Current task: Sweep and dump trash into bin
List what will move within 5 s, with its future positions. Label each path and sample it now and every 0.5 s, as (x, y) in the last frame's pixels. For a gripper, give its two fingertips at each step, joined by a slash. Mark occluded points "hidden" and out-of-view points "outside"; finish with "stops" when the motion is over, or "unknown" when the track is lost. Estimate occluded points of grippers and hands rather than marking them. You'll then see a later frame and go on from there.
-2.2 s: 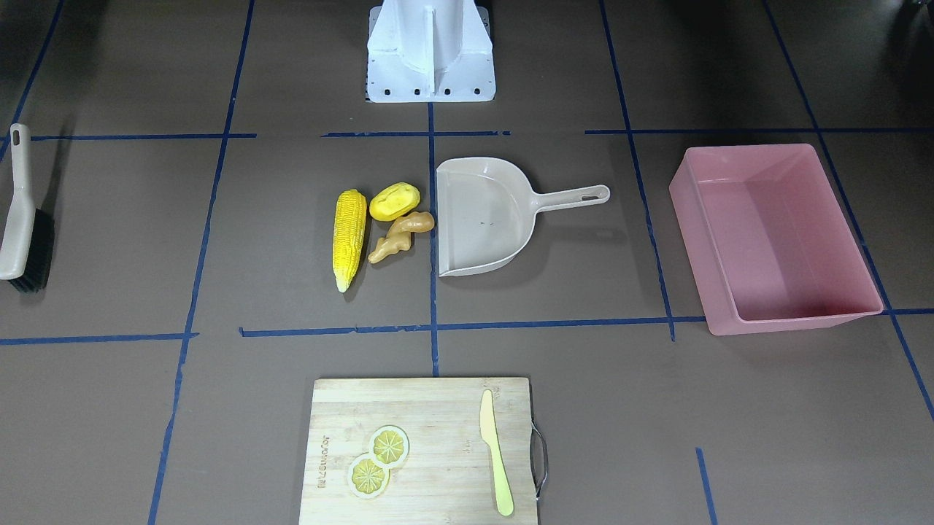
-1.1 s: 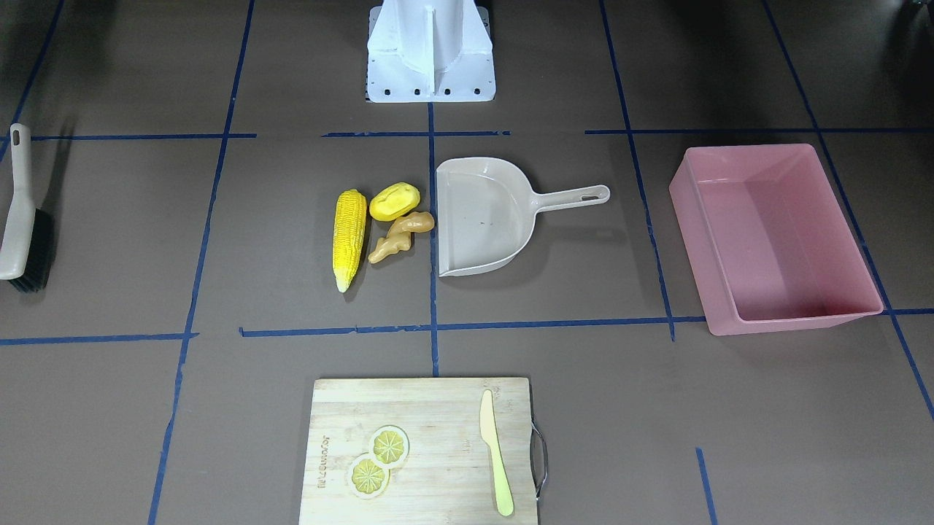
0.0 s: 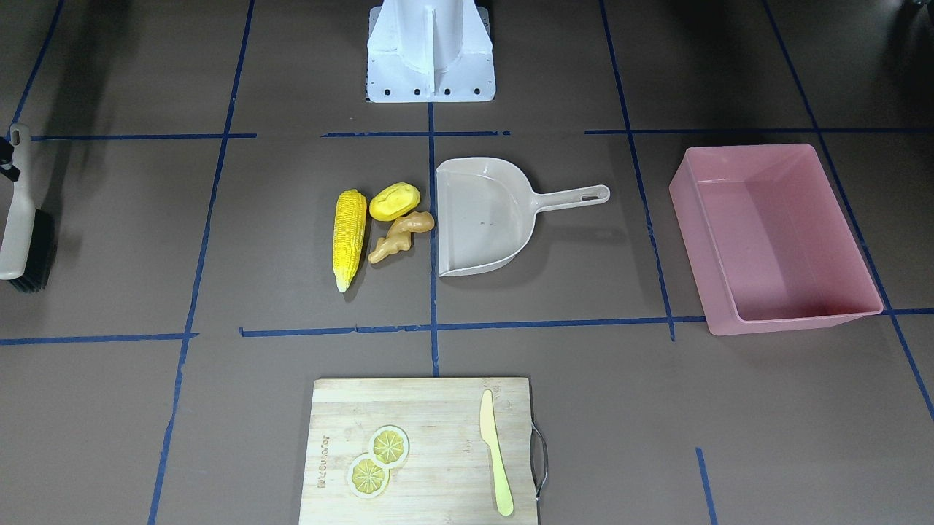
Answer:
white hand brush with black bristles: (23, 222) (23, 222) (27, 221) (30, 220) (41, 222) (53, 224) (64, 226) stops
robot's left gripper: outside outside outside outside outside outside/(915, 193) (796, 236)/(752, 189) (668, 232)/(640, 180) (602, 231)/(581, 181) (575, 227)/(560, 181) (557, 226)/(545, 183)
robot's right gripper: (15, 180)/outside (44, 183)/outside (44, 187)/(8, 191) (44, 187)/(29, 189) (66, 179)/(50, 180) (82, 188)/(65, 190) stops

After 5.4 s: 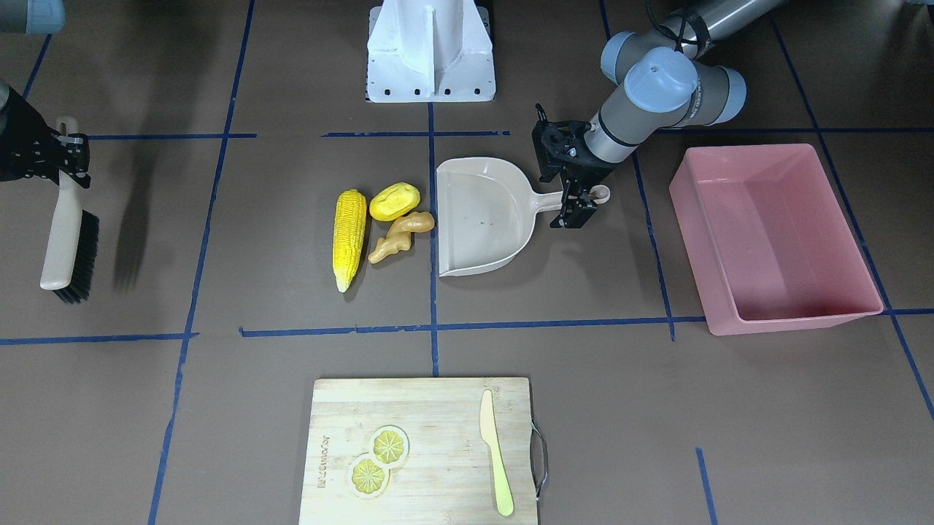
white hand brush with black bristles: (69, 225) (69, 224) (71, 223) (75, 222) (80, 222) (113, 215) (167, 205) (218, 196) (260, 189) (303, 182) (313, 184)
robot's left gripper: (552, 229)/(543, 187) (544, 224)/(537, 190) (536, 218)/(530, 188) (534, 210)/(530, 194) (547, 209)/(543, 193) (549, 204)/(547, 188) (544, 205)/(542, 189) stops
robot's right gripper: (86, 187)/(70, 189) (87, 185)/(71, 187) (88, 185)/(71, 187) (90, 186)/(74, 188) (94, 185)/(78, 187) (116, 184)/(100, 186) (183, 173)/(168, 174) (236, 161)/(222, 162) (286, 151)/(273, 152) (322, 150)/(310, 150) (324, 157)/(311, 157)

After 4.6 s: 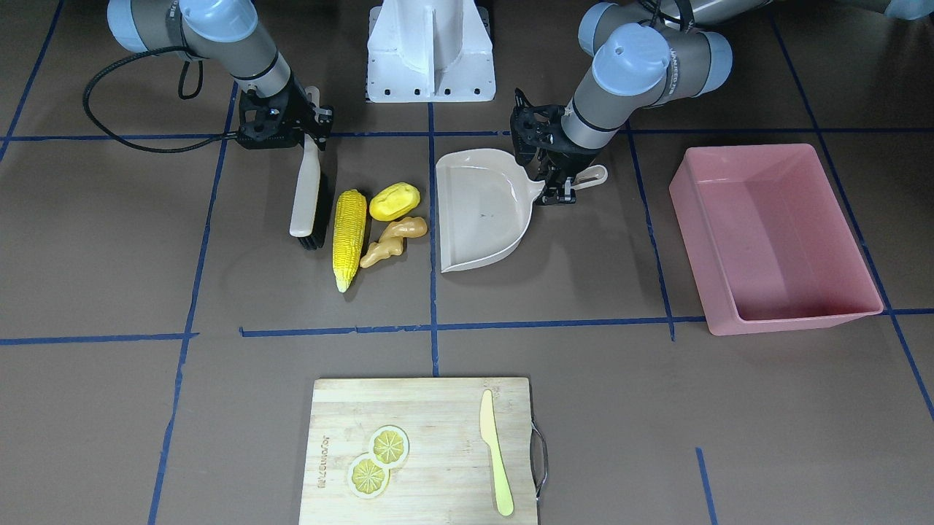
white hand brush with black bristles: (311, 181) (314, 185) (326, 190) (345, 195) (365, 192) (385, 188) (402, 186) (418, 181) (431, 176) (440, 172) (449, 168)
yellow corn cob: (349, 238) (349, 238) (357, 240) (371, 243) (391, 242) (411, 241) (426, 242) (441, 241) (453, 237) (464, 232) (474, 228)
yellow oval potato: (394, 201) (394, 201) (400, 200) (411, 198) (423, 194) (436, 190) (448, 184) (457, 177) (466, 172) (477, 173) (487, 174)
tan ginger root: (393, 241) (393, 241) (397, 243) (405, 246) (419, 250) (433, 254) (445, 251) (455, 249) (463, 248) (468, 247) (474, 246)
robot's right gripper: (324, 151)/(311, 152) (326, 158)/(314, 158) (344, 163)/(331, 164) (361, 170)/(349, 172) (372, 168)/(359, 170) (395, 165)/(383, 167) (410, 166)/(398, 169) (424, 163)/(412, 166) (436, 161)/(424, 165) (445, 155)/(434, 159) (452, 151)/(440, 155)

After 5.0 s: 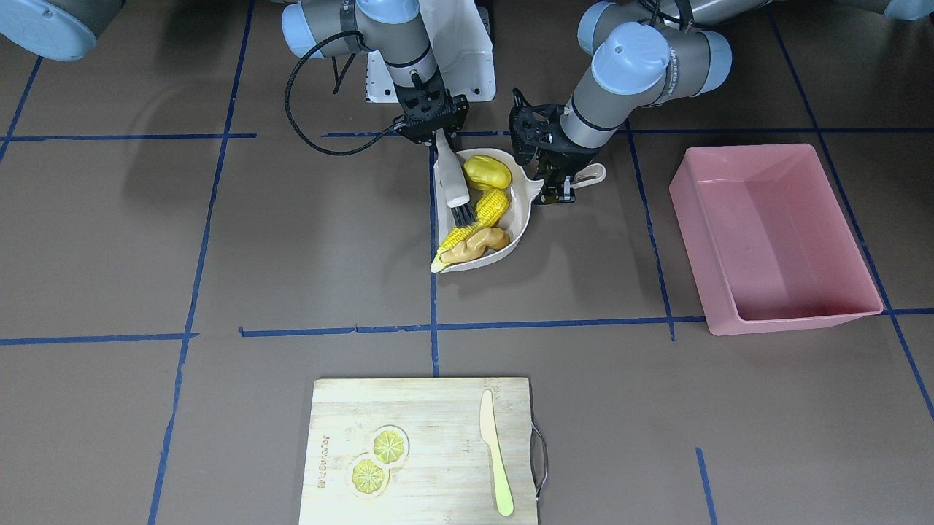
white hand brush with black bristles: (450, 168) (449, 163) (443, 157) (427, 146) (392, 163) (355, 182) (318, 200) (312, 203) stops
white dustpan: (493, 207) (493, 207) (493, 207) (490, 206) (493, 203) (496, 201) (499, 199) (579, 205) (670, 213) (768, 218) (869, 222)
yellow corn cob: (474, 227) (474, 227) (474, 227) (472, 226) (478, 226) (484, 225) (491, 225) (576, 233) (672, 242) (776, 245) (883, 245)
yellow oval potato: (487, 174) (488, 174) (488, 174) (485, 174) (486, 169) (487, 164) (489, 160) (566, 166) (654, 174) (748, 179) (847, 184)
tan ginger root: (474, 246) (474, 246) (474, 246) (472, 245) (484, 243) (497, 241) (511, 239) (599, 247) (699, 256) (807, 261) (920, 264)
robot's left gripper: (538, 206)/(535, 190) (538, 206)/(535, 190) (538, 206)/(535, 190) (536, 207)/(534, 191) (531, 204)/(528, 188) (526, 197)/(521, 181) (552, 194)/(545, 177) (621, 203)/(611, 184) (727, 201)/(714, 181) (842, 200)/(829, 181) (931, 199)/(914, 181)
robot's right gripper: (452, 150)/(440, 155) (454, 147)/(442, 151) (447, 138)/(435, 142) (430, 127)/(417, 131) (396, 143)/(382, 145) (352, 165)/(338, 166) (329, 170)/(314, 171) (325, 164)/(310, 165) stops

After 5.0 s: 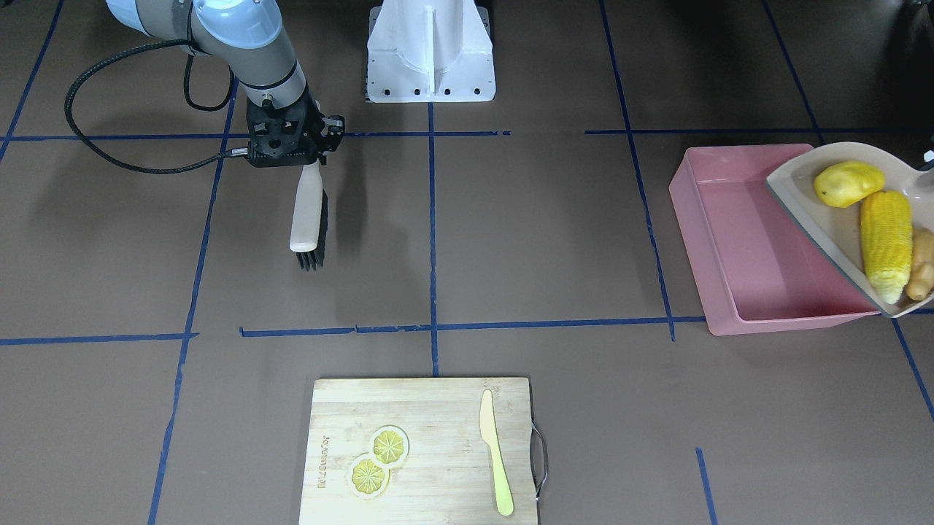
white dustpan: (871, 222) (896, 238) (919, 254) (912, 251) (906, 248) (899, 245) (886, 240) (876, 235) (879, 231) (900, 232) (922, 233)
yellow corn cob: (886, 245) (911, 263) (933, 280) (927, 274) (921, 269) (915, 264) (893, 255) (870, 242) (847, 225) (842, 231) (836, 238)
yellow oval potato: (849, 184) (879, 207) (906, 229) (897, 222) (889, 215) (880, 209) (871, 204) (861, 199) (857, 193) (864, 194) (871, 195)
tan ginger root: (922, 264) hidden hidden hidden hidden hidden hidden (900, 266) (875, 258) (848, 272) (822, 285)
robot's left gripper: (932, 199)/(915, 181) outside outside outside outside/(929, 198) outside outside outside outside outside outside

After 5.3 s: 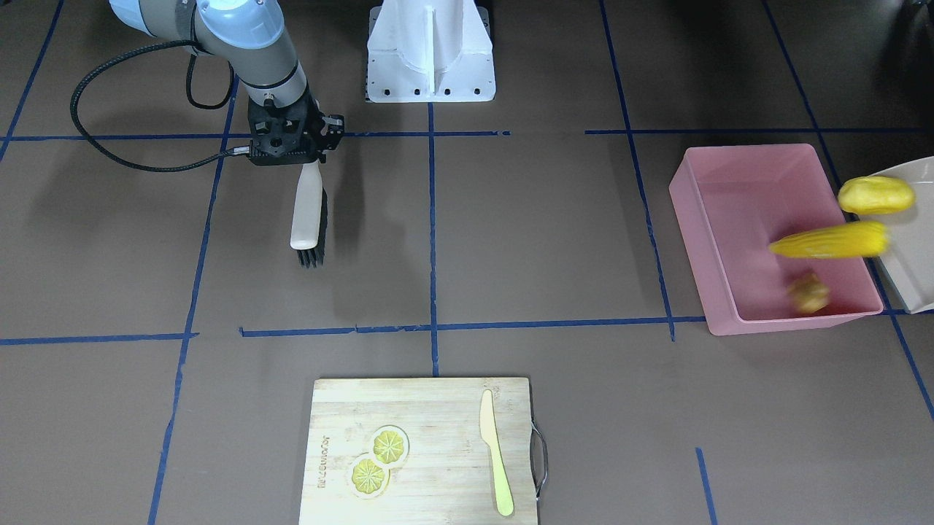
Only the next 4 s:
white dustpan: (933, 233) (924, 232) (905, 232) (868, 239) (832, 245) (762, 241) (599, 211) (515, 198) (485, 197)
yellow corn cob: (833, 242) (812, 263) (798, 277) stops
yellow oval potato: (876, 195) (794, 191) (738, 188) stops
tan ginger root: (807, 293) (783, 301) (768, 306) stops
robot's left gripper: outside outside outside outside outside (820, 199)/(800, 181) (640, 193)/(630, 174) (557, 196)/(553, 179) (528, 204)/(527, 188)

